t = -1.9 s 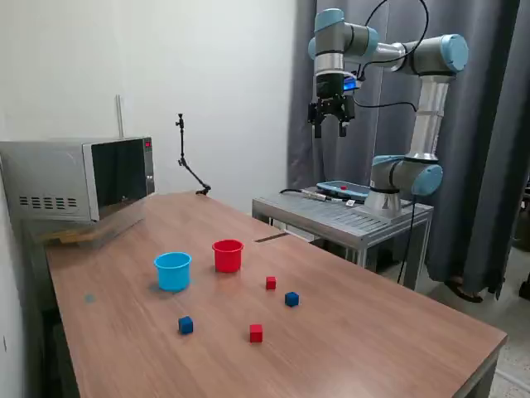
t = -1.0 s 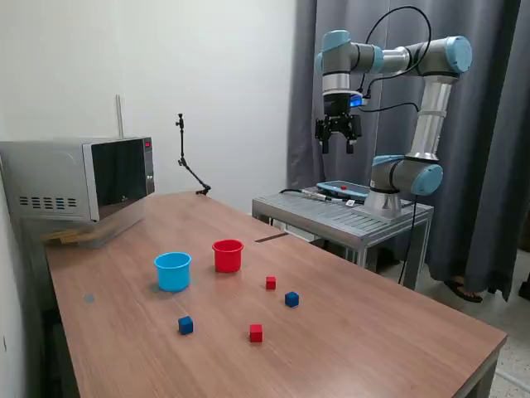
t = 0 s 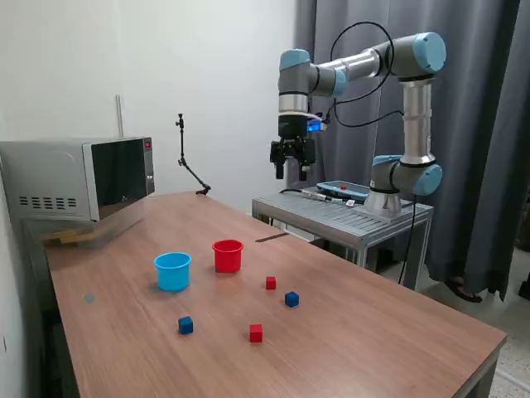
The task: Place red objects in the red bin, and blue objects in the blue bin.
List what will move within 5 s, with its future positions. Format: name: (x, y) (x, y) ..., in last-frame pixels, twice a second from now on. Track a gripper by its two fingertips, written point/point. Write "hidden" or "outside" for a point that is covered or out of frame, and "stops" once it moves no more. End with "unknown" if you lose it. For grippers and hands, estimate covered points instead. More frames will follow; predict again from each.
blue cube: (291, 299) (291, 299) (291, 299) (291, 299) (291, 299) (291, 299) (291, 299) (291, 299) (291, 299) (291, 298) (269, 275)
gripper: (281, 181)/(302, 182) (273, 203)/(295, 205) (269, 228)/(290, 232) (276, 255)/(300, 260) (285, 281)/(313, 287) (283, 292)/(310, 299) (277, 291)/(303, 299) (277, 292)/(304, 300) (279, 295)/(306, 304) (292, 305)/(292, 305) (282, 299)/(282, 299)

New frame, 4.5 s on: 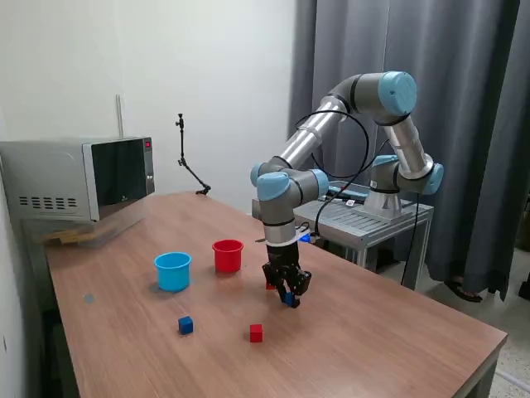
blue cube: (291, 298) (269, 275) (246, 251) (218, 222) (192, 204) (180, 215) (173, 225) (170, 234) (171, 241) (173, 247) hidden
gripper: (292, 305)/(292, 305) (282, 299)/(282, 299) (257, 269)/(257, 269) (211, 220)/(211, 220) (191, 209)/(191, 209) (179, 223)/(179, 223) (170, 233)/(170, 233) (168, 240)/(168, 240) (170, 249)/(170, 249) (171, 254)/(171, 254) (171, 255)/(171, 255)

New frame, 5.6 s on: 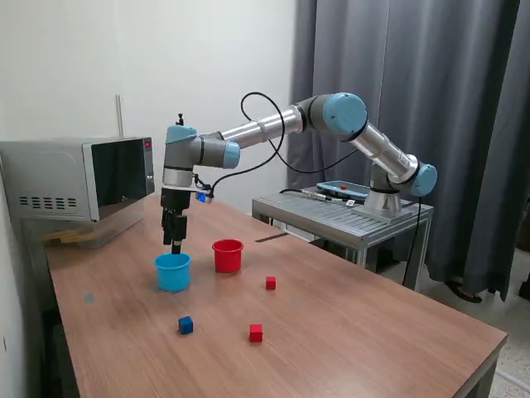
gripper: (167, 246)/(175, 254) (176, 247)/(189, 255) (193, 250)/(213, 259) (208, 258)/(233, 268) (195, 263)/(218, 274) (181, 279)/(203, 291) (173, 292)/(194, 305) (171, 296)/(192, 312) (176, 295)/(196, 310) (173, 301)/(191, 317) (173, 308)/(191, 325)

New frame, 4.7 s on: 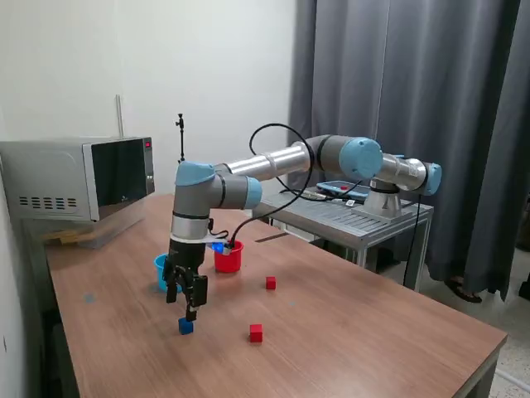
blue cube: (185, 325) (185, 325) (185, 325) (185, 325) (185, 326) (184, 324) (179, 310) (174, 288) (176, 255) (172, 246) (176, 248)
gripper: (172, 304)/(191, 320) (173, 310)/(192, 327) (174, 312)/(192, 329) (177, 316)/(195, 334) (177, 316)/(195, 334) (183, 330)/(183, 330) (177, 322)/(177, 322) (175, 292)/(175, 292) (174, 259)/(174, 259) (170, 252)/(170, 252) (174, 255)/(174, 255)

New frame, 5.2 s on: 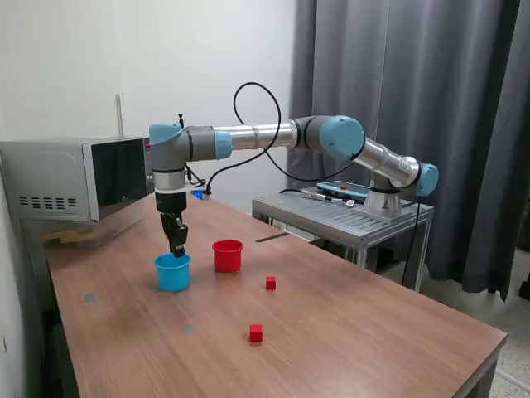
gripper: (176, 255)/(176, 255) (177, 255)/(177, 255) (176, 254)/(176, 254) (174, 252)/(174, 252) (170, 238)/(178, 250) (193, 228)/(199, 239) (224, 220)/(232, 232) (253, 217)/(259, 230) (262, 222)/(268, 234) (271, 235)/(278, 248) (278, 250)/(285, 264)

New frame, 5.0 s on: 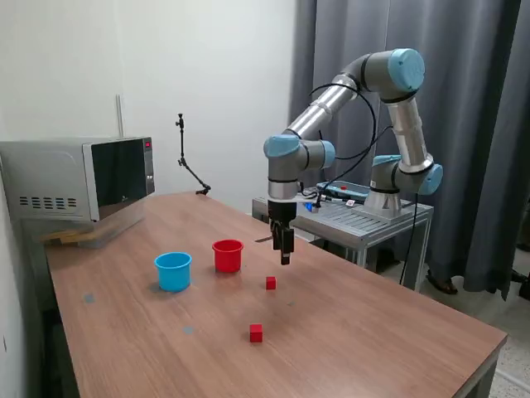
red cube: (271, 283) (271, 283) (271, 283) (271, 283) (271, 283) (271, 283) (271, 283) (271, 284) (271, 283) (263, 260) (249, 237)
gripper: (278, 250)/(285, 264) (275, 262)/(279, 277) (270, 270)/(272, 285) (275, 275)/(278, 291) (277, 277)/(279, 292) (274, 275)/(276, 291) (269, 274)/(271, 289) (270, 285)/(270, 285) (270, 285)/(270, 285) (262, 262)/(262, 262) (247, 239)/(247, 239)

